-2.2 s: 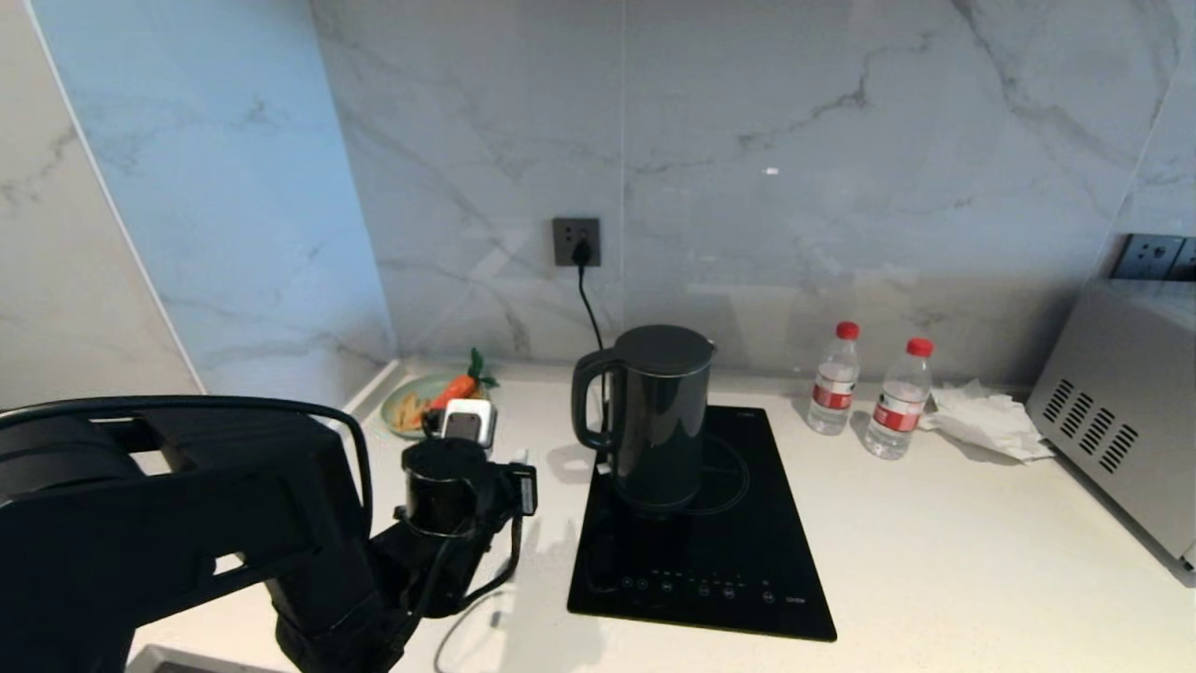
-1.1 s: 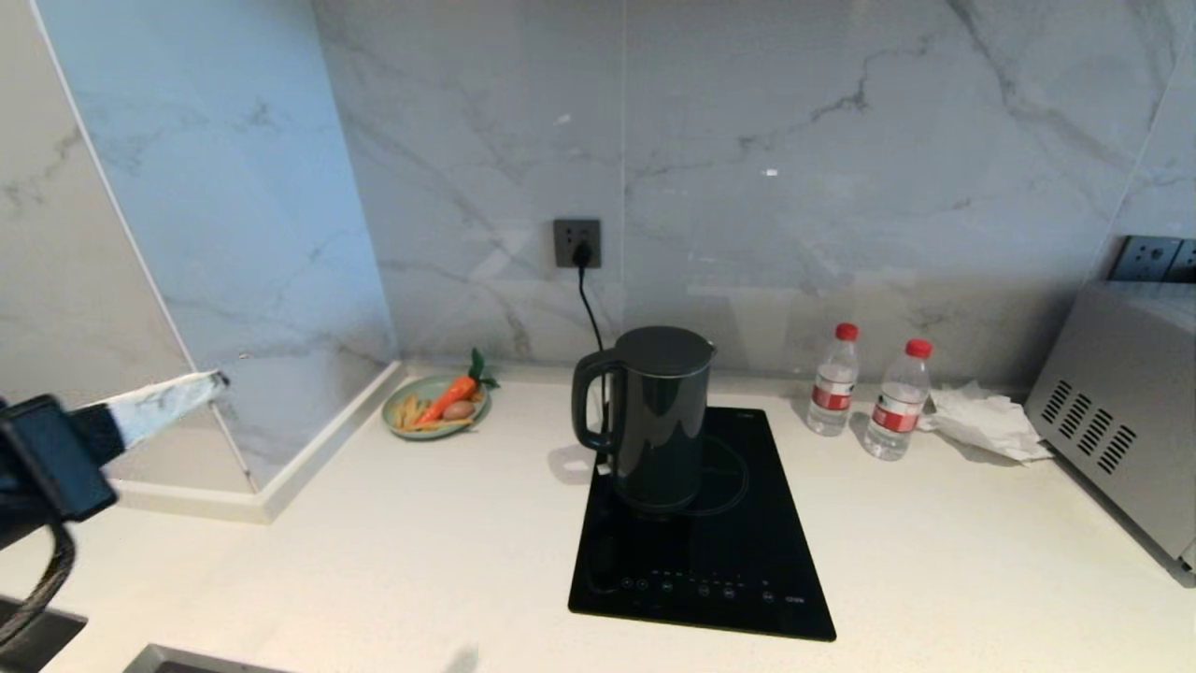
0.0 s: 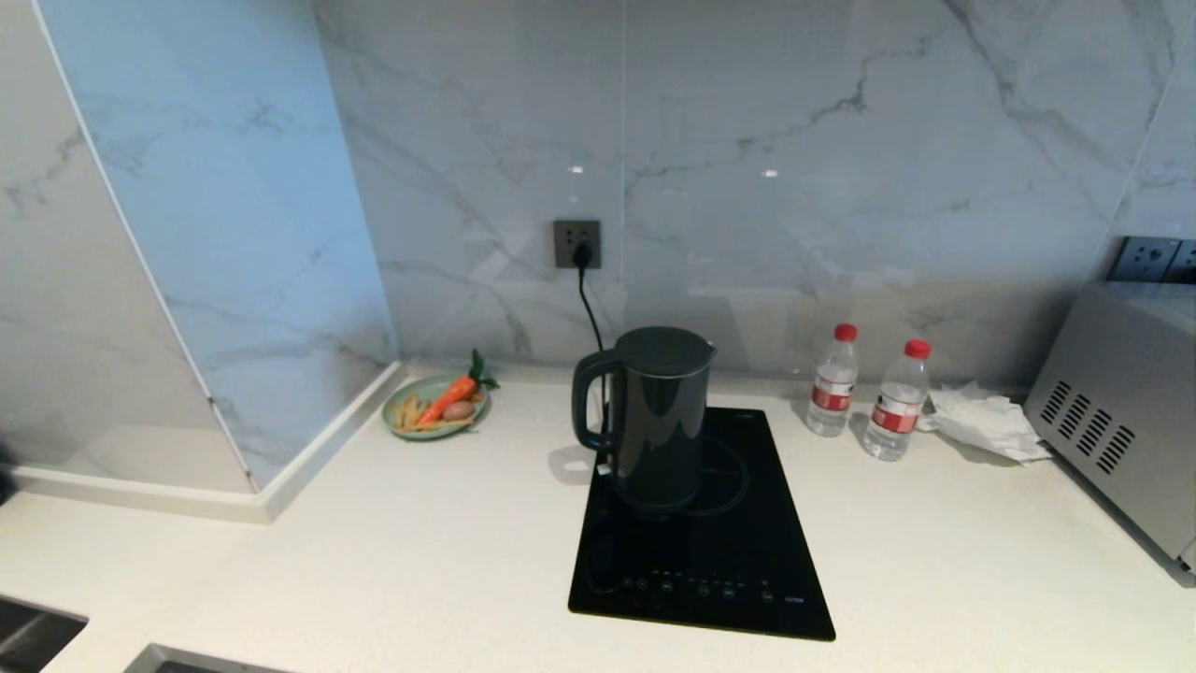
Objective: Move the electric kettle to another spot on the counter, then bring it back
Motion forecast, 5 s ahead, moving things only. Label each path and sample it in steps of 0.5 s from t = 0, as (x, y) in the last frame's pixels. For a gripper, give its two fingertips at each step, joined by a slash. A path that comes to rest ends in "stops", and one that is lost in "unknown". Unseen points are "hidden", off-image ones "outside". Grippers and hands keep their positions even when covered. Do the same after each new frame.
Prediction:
dark electric kettle: (652, 417) (652, 417) (652, 417) (653, 413) (657, 391) (664, 370) (667, 359) stops
robot's left gripper: outside outside outside outside outside outside outside outside (50, 576)/(55, 577) (312, 411)/(316, 413) (472, 449)/(476, 450)

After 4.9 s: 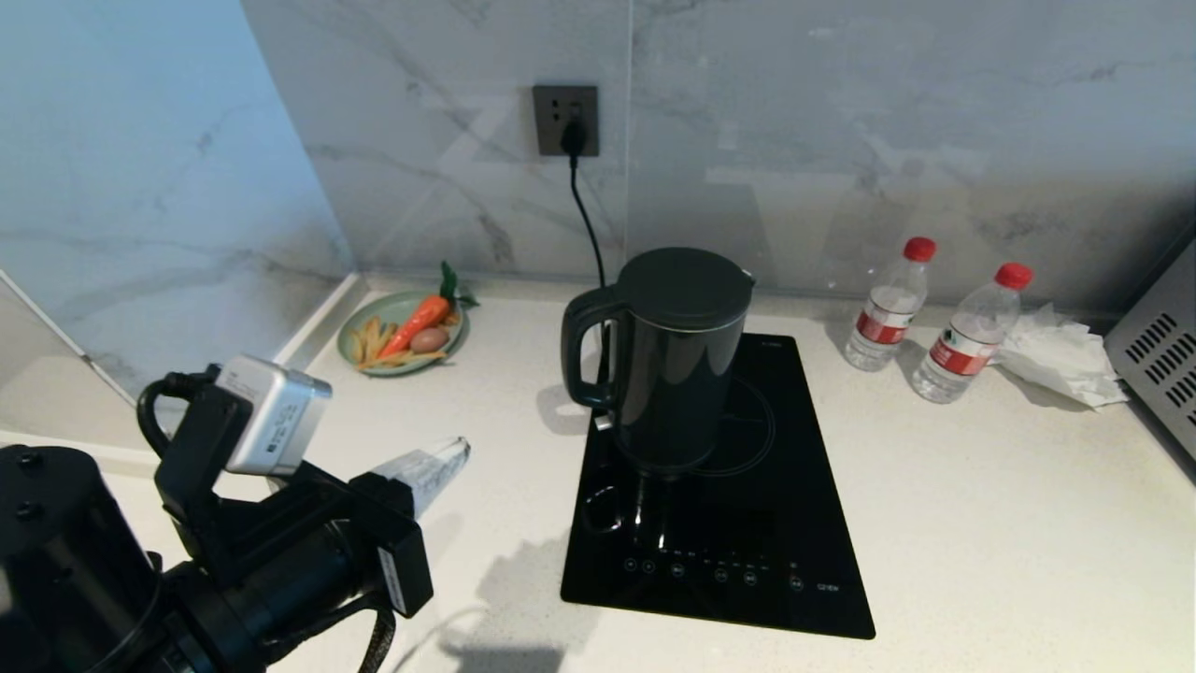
robot's left gripper: (462, 440)/(465, 441) (529, 506)/(532, 507) (585, 478)/(588, 479) (596, 449)/(599, 450) (578, 433)/(580, 434) (549, 429)/(565, 433) (518, 409)/(576, 422) (527, 405)/(599, 422) (534, 403)/(611, 421) stops

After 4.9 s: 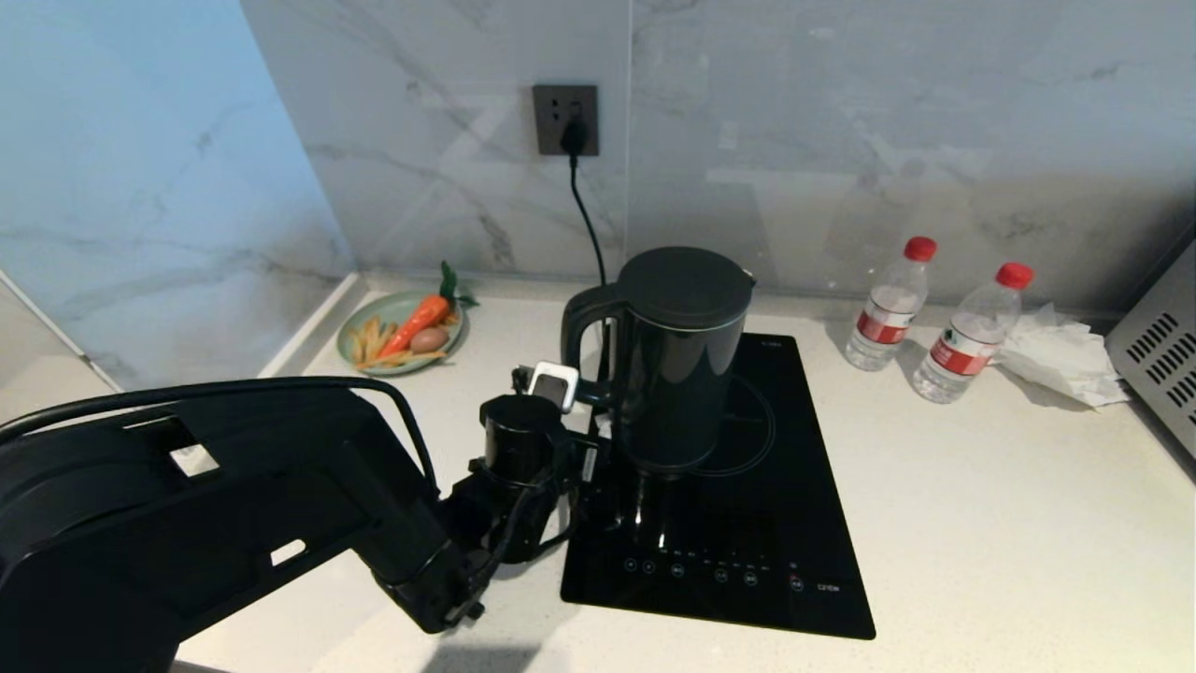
robot's left gripper: (530, 400)/(610, 418) (530, 393)/(610, 410) (534, 395)/(612, 411) (532, 401)/(610, 417) (503, 382)/(582, 392) (502, 402)/(578, 416) (508, 409)/(584, 426) stops

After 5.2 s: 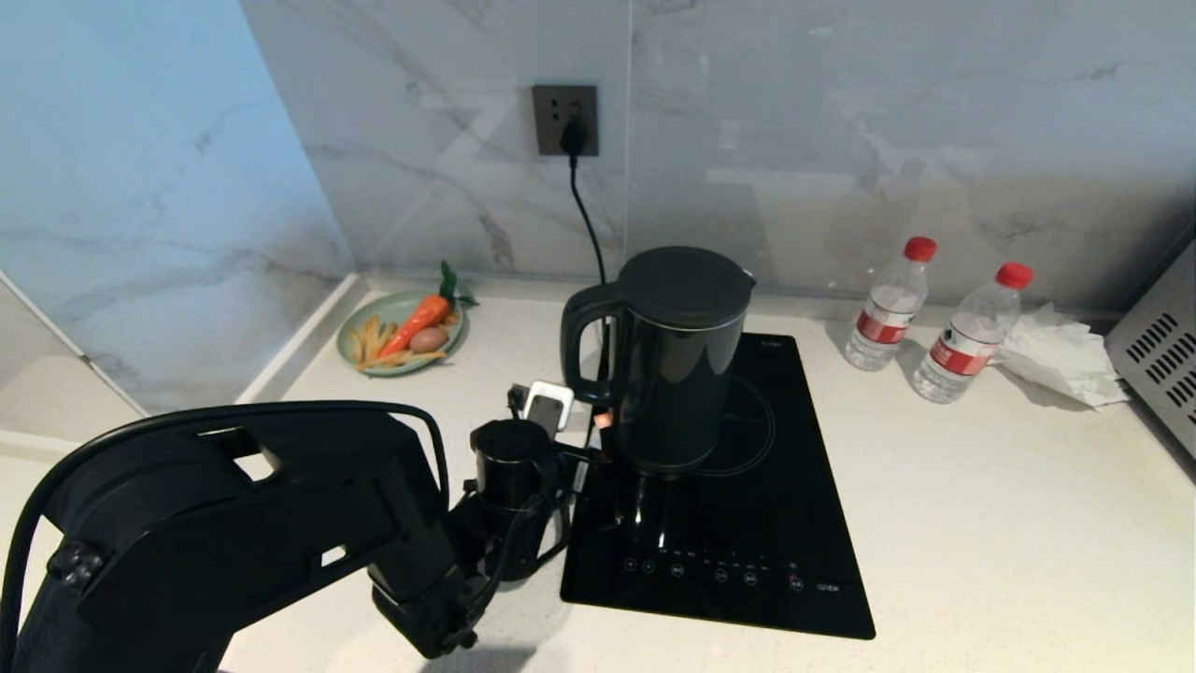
robot's left gripper: (520, 407)/(599, 426) (520, 410)/(599, 430) (527, 413)/(603, 433) (527, 401)/(604, 419) (521, 407)/(598, 425) (484, 419)/(563, 435) (452, 448)/(537, 457) (481, 454)/(570, 449) (474, 448)/(565, 433) (493, 421)/(591, 405) (516, 382)/(613, 360)

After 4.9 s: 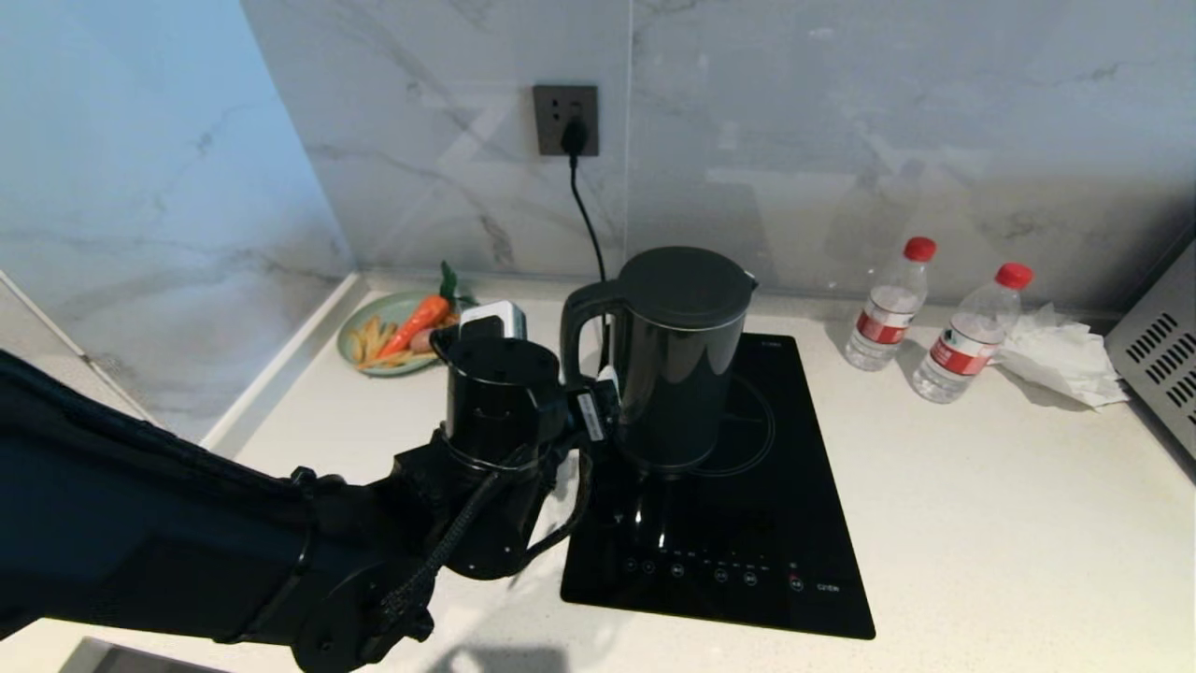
robot's left gripper: (515, 386)/(613, 364) (509, 365)/(599, 339) (517, 355)/(607, 330) (522, 349)/(612, 325) (525, 340)/(611, 317) (526, 335)/(611, 314) (528, 334)/(609, 313) (555, 329)/(576, 324) (556, 325)/(576, 320) (559, 304)/(580, 299) (557, 291)/(578, 285)

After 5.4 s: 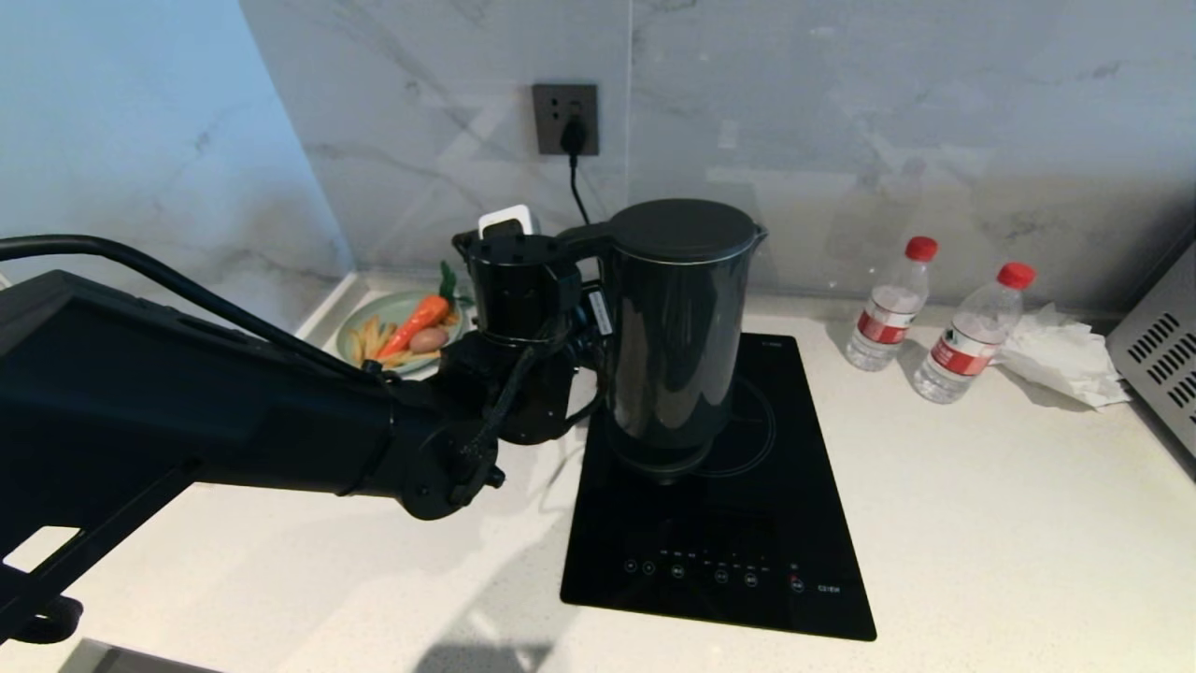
dark electric kettle: (665, 329) (639, 327) (591, 326) (549, 330) (501, 326) (457, 331) (413, 336) (375, 341) (364, 347) (352, 353) (344, 357)
robot's left gripper: (556, 280)/(577, 273) (531, 279)/(552, 272) (488, 283)/(508, 276) (450, 291)/(469, 284) (401, 288)/(420, 281) (350, 290)/(369, 282) (304, 299)/(323, 291) (270, 316)/(290, 307) (247, 309)/(266, 300) (235, 325)/(254, 315) (233, 335)/(252, 326)

